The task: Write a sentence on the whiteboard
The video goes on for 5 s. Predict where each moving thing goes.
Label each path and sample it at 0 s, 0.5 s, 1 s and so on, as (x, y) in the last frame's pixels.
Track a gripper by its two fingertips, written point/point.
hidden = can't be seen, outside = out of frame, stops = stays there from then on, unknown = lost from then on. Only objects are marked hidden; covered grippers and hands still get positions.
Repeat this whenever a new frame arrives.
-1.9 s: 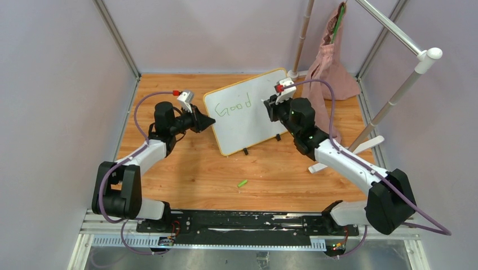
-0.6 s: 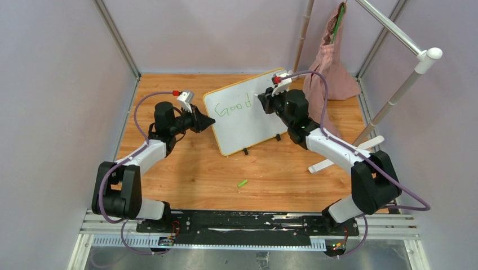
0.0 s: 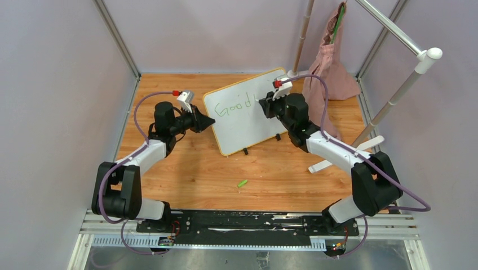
white marker pen: (261, 101) (262, 101) (263, 101) (262, 101) (262, 100) (262, 98) (262, 94) (264, 90) (264, 92) (266, 100) (267, 102)
robot's right gripper: (261, 100)/(262, 99) (267, 101)/(268, 101) (259, 100)/(260, 99) (257, 98)/(258, 98) (259, 99)/(261, 98) (262, 97)/(263, 97) (262, 92)/(263, 92) (264, 87)/(265, 87) (264, 89)/(265, 89) (266, 97)/(267, 97) (267, 101)/(268, 101)

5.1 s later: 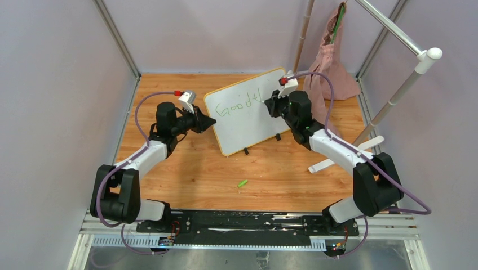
white marker pen: (267, 102) (267, 96) (270, 96) (272, 99) (274, 99) (275, 95) (274, 95) (274, 99) (274, 93) stops
robot's right gripper: (266, 100)/(268, 100) (266, 94)/(267, 94) (269, 93)/(271, 92) (271, 99)/(272, 98) (274, 97)/(276, 97) (275, 92)/(276, 92) (273, 94)/(274, 93) (273, 98)/(275, 98) (274, 91)/(275, 91) stops

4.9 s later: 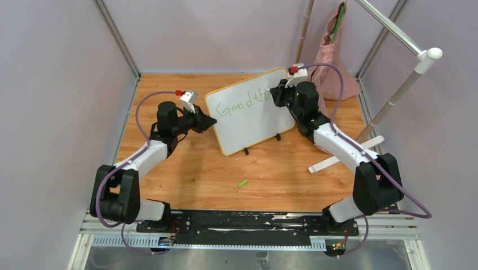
white marker pen: (273, 91) (274, 93) (276, 93) (278, 94) (278, 96) (278, 97) (278, 99) (278, 96) (280, 94) (281, 95) (284, 94)
robot's right gripper: (272, 89)/(273, 89) (273, 92)/(274, 91) (276, 92)/(277, 92) (277, 92)/(279, 92) (277, 91)/(279, 91) (277, 92)/(278, 92) (277, 97)/(278, 97) (277, 94)/(279, 94) (279, 92)/(280, 92) (281, 92)/(282, 92) (282, 94)/(284, 94)

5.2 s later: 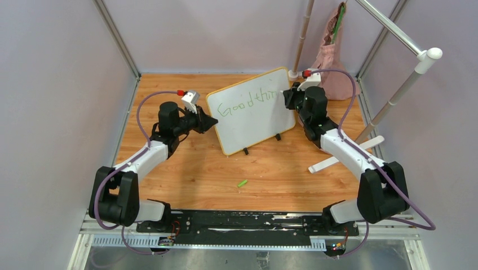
white marker pen: (286, 93) (285, 93) (284, 92) (283, 92) (284, 96) (285, 94) (285, 92) (285, 91) (285, 93) (283, 97) (279, 99)
robot's right gripper: (286, 91)/(287, 91) (285, 91)/(287, 91) (284, 89)/(285, 89) (282, 89)/(284, 89) (283, 94)/(284, 94) (285, 92)/(286, 92) (285, 89)/(286, 89) (284, 88)/(285, 88) (284, 91)/(285, 91) (283, 96)/(285, 96) (277, 98)/(278, 98)

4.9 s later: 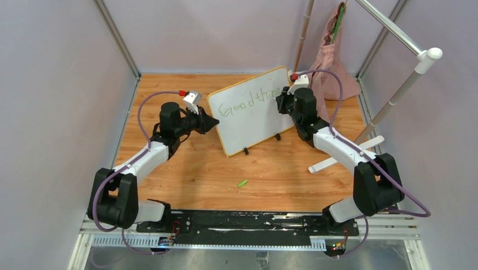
white marker pen: (279, 99) (282, 97) (288, 93) (289, 90) (288, 89) (287, 90) stops
robot's right gripper: (277, 98)/(278, 98) (285, 93)/(287, 93) (290, 90)/(292, 90) (289, 88)/(291, 88) (287, 86)/(289, 87) (286, 88)/(287, 88) (287, 90)/(288, 90) stops

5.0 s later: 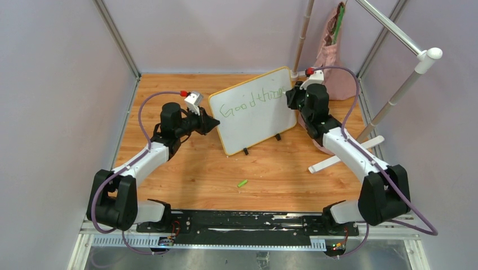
white marker pen: (288, 94) (276, 105) (253, 134) (244, 136) (240, 133) (238, 131) (238, 131) (237, 133) (236, 135) (236, 139) (238, 140)
robot's right gripper: (288, 92)/(289, 92) (275, 104)/(276, 103) (251, 132)/(252, 131) (243, 135)/(244, 134) (237, 134)/(238, 133) (237, 128)/(238, 127) (237, 130)/(239, 129) (238, 132)/(240, 131) (236, 132)/(238, 131) (233, 136)/(234, 135) (236, 138)/(237, 137)

